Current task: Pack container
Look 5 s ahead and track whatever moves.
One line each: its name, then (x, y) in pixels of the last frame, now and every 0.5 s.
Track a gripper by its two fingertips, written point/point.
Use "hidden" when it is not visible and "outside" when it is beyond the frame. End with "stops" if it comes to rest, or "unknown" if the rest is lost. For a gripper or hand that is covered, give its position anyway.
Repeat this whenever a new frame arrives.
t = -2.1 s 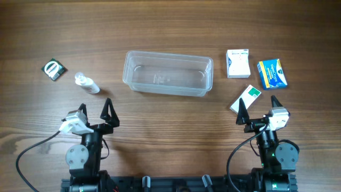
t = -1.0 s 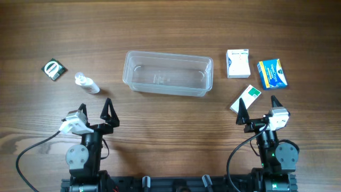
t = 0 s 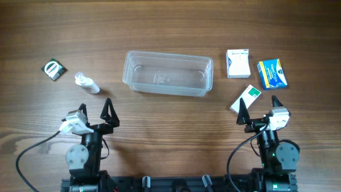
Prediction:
blue and yellow VapoDrops box: (272, 74) (272, 74) (272, 74) (272, 74) (272, 74) (272, 74) (272, 74) (273, 74) (275, 72) (265, 67) (236, 56)
robot's right gripper: (243, 99)/(272, 96) (255, 70)/(288, 69) (248, 43)/(278, 37) (268, 55)/(296, 52) (265, 68)/(289, 66) (270, 70)/(294, 65) (262, 74)/(282, 70) (260, 75)/(280, 72) (266, 72)/(282, 71) (268, 68)/(285, 68) (249, 43)/(264, 44)

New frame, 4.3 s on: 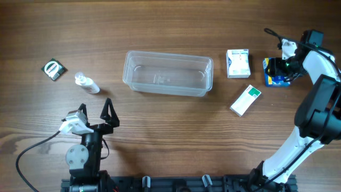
blue and yellow VapoDrops box: (277, 72) (248, 61) (218, 49) (195, 58) (193, 70) (196, 71) (197, 71) (198, 74) (197, 73) stops
robot's right gripper: (267, 71)/(284, 71) (262, 55)/(278, 55) (217, 38)/(230, 39) (177, 59)/(194, 59) (185, 68)/(204, 69) (186, 66)/(205, 67) (187, 67)/(206, 67) (189, 71)/(207, 72) stops

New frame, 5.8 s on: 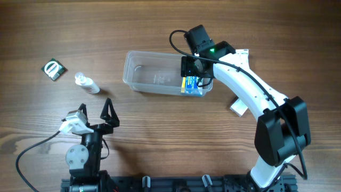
white box with blue print: (238, 63) (238, 63) (238, 63) (238, 63) (238, 63) (238, 63) (238, 64) (240, 65) (231, 63) (204, 54) (198, 65)
robot's right gripper: (185, 70)/(206, 70) (181, 72)/(192, 72) (204, 49)/(228, 48) (232, 47)/(258, 49) (228, 56)/(251, 56) (228, 60)/(251, 61) (229, 67)/(246, 68) (231, 70)/(245, 71) (234, 57)/(251, 59) (194, 59)/(211, 59) (190, 67)/(207, 69)

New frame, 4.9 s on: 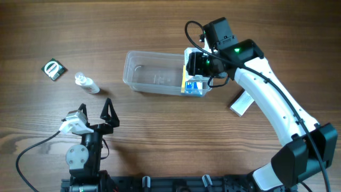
white box with blue print: (198, 64) (199, 66) (199, 69) (197, 73) (196, 74) stops
robot's right gripper: (188, 67)/(206, 69) (190, 69)/(206, 71) (189, 73)/(205, 76) (187, 73)/(205, 76) (185, 73)/(203, 75) (188, 72)/(197, 72) (187, 75)/(195, 76) (185, 70)/(198, 70) (220, 67)/(247, 73) (242, 86)/(265, 100) (238, 94)/(256, 108)

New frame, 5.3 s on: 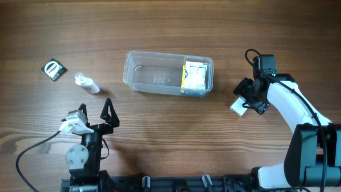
slim white and green box: (246, 100) (246, 100) (246, 101) (245, 70) (245, 45) hidden hidden hidden hidden hidden (164, 71)
robot's right gripper: (239, 93)/(254, 106) (239, 96)/(252, 107) (241, 98)/(250, 105) (244, 84)/(253, 88) (220, 40)/(230, 39) (167, 52)/(174, 42) (168, 61)/(172, 52) (163, 71)/(164, 62) (161, 72)/(162, 62) (164, 70)/(164, 60) (166, 70)/(167, 56)

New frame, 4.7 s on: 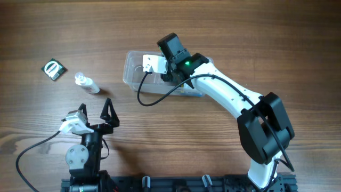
robot's left gripper: (85, 104)/(108, 99) (85, 104)/(108, 99) (85, 104)/(108, 99) (85, 104)/(108, 99) (83, 105)/(107, 99) (89, 100)/(114, 99) (79, 64)/(108, 60) (86, 49)/(113, 44) (39, 56)/(61, 35) (31, 83)/(41, 59) (31, 79)/(44, 57)
robot's right gripper: (165, 70)/(165, 58) (166, 70)/(167, 56) (151, 69)/(162, 50) (225, 29)/(258, 30) (255, 26)/(286, 35) stops

